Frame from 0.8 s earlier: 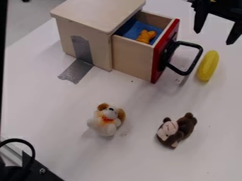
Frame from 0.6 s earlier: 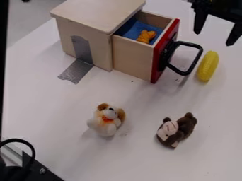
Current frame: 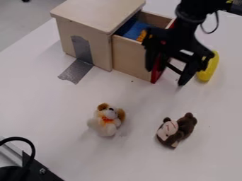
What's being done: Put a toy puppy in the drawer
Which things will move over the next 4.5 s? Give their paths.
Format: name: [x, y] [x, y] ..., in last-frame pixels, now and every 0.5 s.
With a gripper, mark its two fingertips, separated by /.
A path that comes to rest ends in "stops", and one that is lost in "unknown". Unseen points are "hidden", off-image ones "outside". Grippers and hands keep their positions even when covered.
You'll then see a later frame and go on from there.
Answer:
white and brown toy puppy: [106, 120] [106, 120] [105, 121] [102, 120] [102, 121] [101, 123] [110, 88] [126, 47] [145, 29] [142, 28]
black robot gripper: [149, 71]/[180, 85] [115, 107]/[146, 118] [105, 116]/[132, 126] [97, 115]/[127, 125] [95, 120]/[123, 130] [93, 126]/[118, 135] [103, 91]/[125, 99] [119, 49]/[139, 56] [137, 29]/[158, 35] [131, 26]/[155, 31]

